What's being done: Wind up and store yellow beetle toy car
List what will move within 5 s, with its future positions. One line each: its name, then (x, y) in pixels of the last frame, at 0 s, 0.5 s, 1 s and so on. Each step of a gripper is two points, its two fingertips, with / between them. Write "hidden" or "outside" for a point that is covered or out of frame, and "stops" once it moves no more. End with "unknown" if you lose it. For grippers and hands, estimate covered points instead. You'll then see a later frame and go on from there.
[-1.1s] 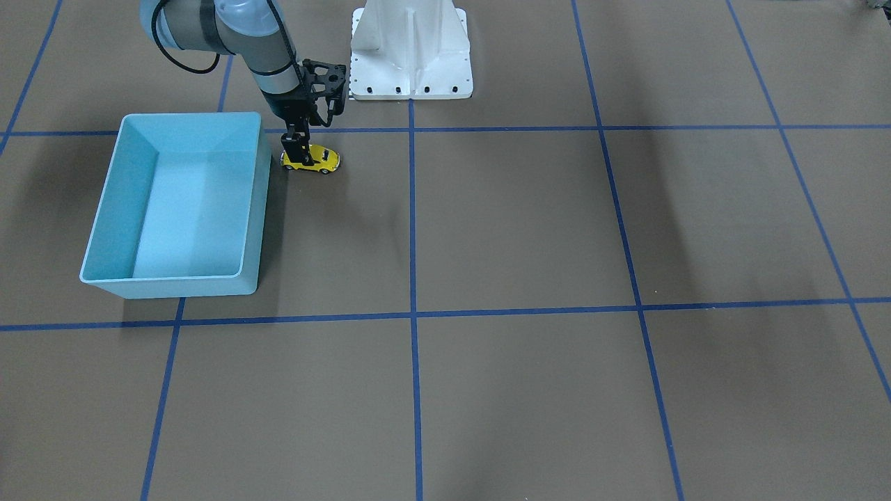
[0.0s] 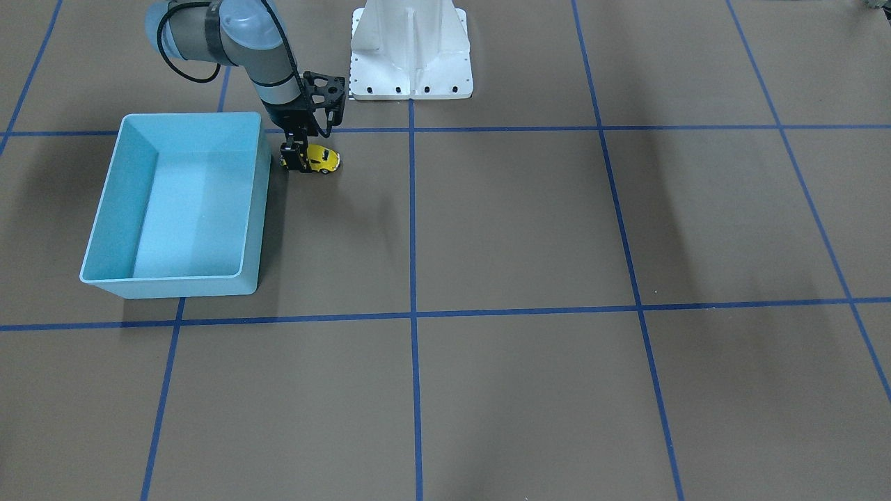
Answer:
yellow beetle toy car: (310, 159) (294, 144) (277, 130) (251, 121) (171, 140) (179, 180) (193, 194) (204, 193) stops
robot's right gripper: (314, 139)/(308, 173) (315, 147)/(312, 164) (318, 123)/(314, 142) (249, 108)/(246, 130) (174, 129)/(172, 151) (179, 179)/(178, 199) (199, 185)/(198, 205) (205, 176)/(203, 206) (190, 154)/(179, 198) (56, 152)/outside outside

